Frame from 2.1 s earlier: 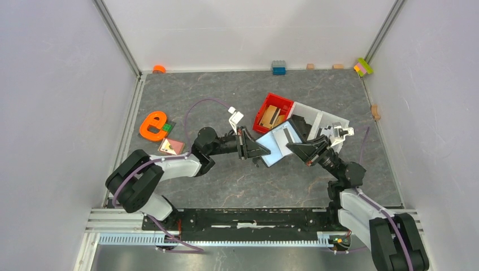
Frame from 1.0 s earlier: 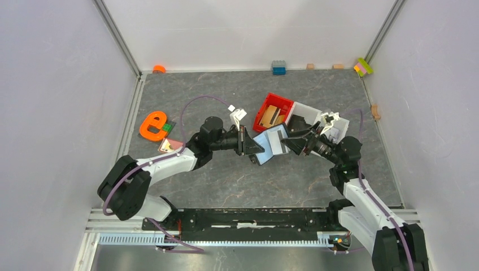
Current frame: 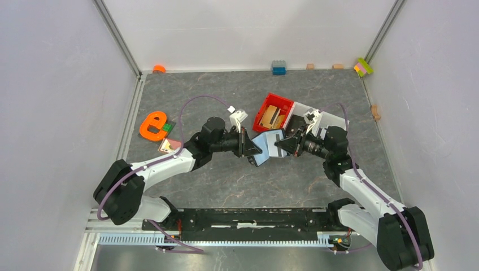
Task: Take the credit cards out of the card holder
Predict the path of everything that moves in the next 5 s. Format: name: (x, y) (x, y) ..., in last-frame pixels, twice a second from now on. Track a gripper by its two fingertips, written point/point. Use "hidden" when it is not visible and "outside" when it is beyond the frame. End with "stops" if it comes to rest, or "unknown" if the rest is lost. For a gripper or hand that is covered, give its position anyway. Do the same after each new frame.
black card holder with blue sleeves: (268, 146) (265, 146) (271, 140) (273, 137) (266, 138) (264, 138) (263, 139) (263, 138) (264, 137) stops
white credit card with dark stripe: (275, 145) (273, 146) (281, 142) (282, 139) (274, 139) (271, 139) (270, 139) stops
robot's left gripper: (261, 150)/(261, 150) (255, 142)/(261, 145) (261, 143)/(266, 147) (263, 145)/(265, 146) (256, 144)/(256, 144) (254, 145)/(254, 145) (255, 147)/(255, 147) (252, 145)/(252, 145) (256, 145)/(256, 145) (254, 143)/(254, 143) (253, 142)/(253, 142)
robot's right gripper: (276, 142)/(276, 142) (275, 143)/(275, 143) (283, 138)/(283, 138) (285, 136)/(285, 135) (279, 139)/(282, 137) (277, 144)/(278, 142) (276, 144)/(277, 143) (275, 144)/(275, 143) stops

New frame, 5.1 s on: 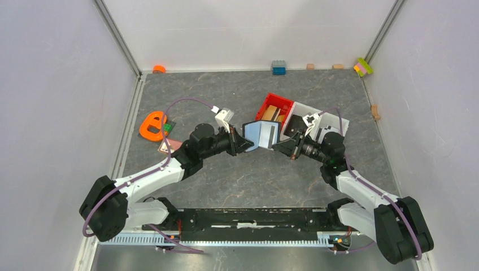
black card holder with blue sleeves: (261, 135) (262, 135) (263, 135) (261, 135) (260, 135) (259, 135) (259, 134) (256, 133) (255, 135) (252, 139) (251, 141)
robot's left gripper: (252, 142)/(253, 142) (255, 144)/(255, 144) (255, 144)/(255, 144) (254, 143)/(255, 144) (228, 134)/(240, 135) (251, 144)/(256, 147) (258, 146)/(263, 151) (258, 147)/(259, 148) (256, 148)/(259, 150) (250, 142)/(252, 143) (253, 143)/(254, 143)

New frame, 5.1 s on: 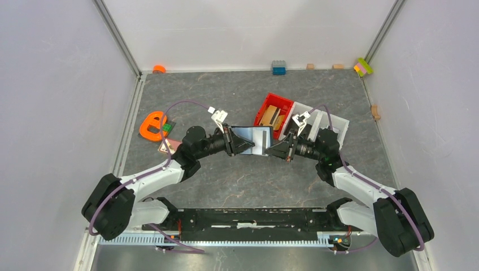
black card holder with blue sleeves: (251, 141) (253, 139) (255, 137) (257, 137) (260, 133) (261, 133) (263, 134) stops
white credit card with dark stripe: (260, 141) (260, 141) (262, 139) (263, 138) (266, 138) (267, 138) stops
robot's left gripper: (253, 143)/(254, 143) (253, 141)/(255, 142) (256, 139)/(256, 139) (258, 139)/(259, 139) (258, 137)/(258, 137) (260, 137)/(260, 137) (262, 138)/(262, 138) (264, 140)/(264, 140) (265, 141)/(265, 141) (266, 144)/(266, 144) (266, 145)/(266, 145)

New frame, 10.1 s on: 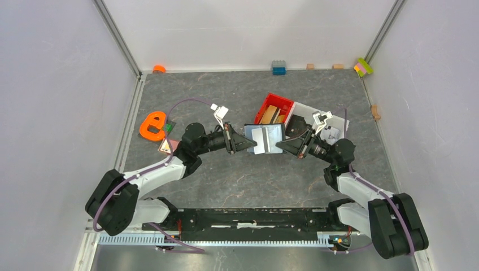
black card holder with blue sleeves: (265, 138) (260, 147) (254, 159) stops
white credit card with dark stripe: (260, 140) (246, 132) (243, 133) (252, 139) (264, 142) (284, 136) (304, 130) (320, 128) (327, 133) hidden hidden
robot's left gripper: (256, 142)/(256, 142) (240, 134)/(240, 134) (238, 135)/(238, 135) (251, 142)/(251, 142) (257, 146)/(257, 146) (256, 144)/(257, 146) (239, 137)/(247, 139) (236, 137)/(244, 139) (236, 138)/(244, 139) (235, 137)/(244, 139) (239, 147)/(249, 149)
robot's right gripper: (277, 142)/(277, 142) (277, 147)/(277, 147) (265, 151)/(270, 150) (271, 146)/(278, 138) (269, 151)/(270, 145) (266, 149)/(266, 149) (294, 135)/(294, 135) (321, 136)/(321, 136) (322, 140)/(323, 140) (312, 130)/(327, 134) (279, 147)/(293, 144)

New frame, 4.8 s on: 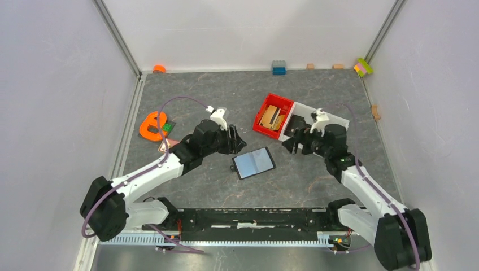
black card holder with blue sleeves: (254, 162) (254, 162) (254, 162) (252, 162) (250, 162) (249, 162) (250, 162) (251, 161) (253, 159) (254, 154) (254, 147)
robot's left gripper: (236, 142)/(245, 144) (233, 157)/(245, 160) (230, 162)/(241, 165) (233, 163)/(241, 165) (234, 163)/(240, 165) (235, 163)/(240, 165) (235, 163)/(240, 165) (235, 163)/(240, 164) (231, 162)/(237, 164) (223, 148)/(240, 153) (236, 148)/(248, 156)
robot's right gripper: (284, 142)/(298, 140) (270, 153)/(284, 149) (265, 163)/(277, 157) (262, 161)/(268, 158) (255, 161)/(258, 160) (256, 159)/(258, 158) (257, 160)/(261, 157) (260, 159)/(262, 158) (263, 159)/(264, 158) (264, 154)/(265, 154) (267, 148)/(268, 147)

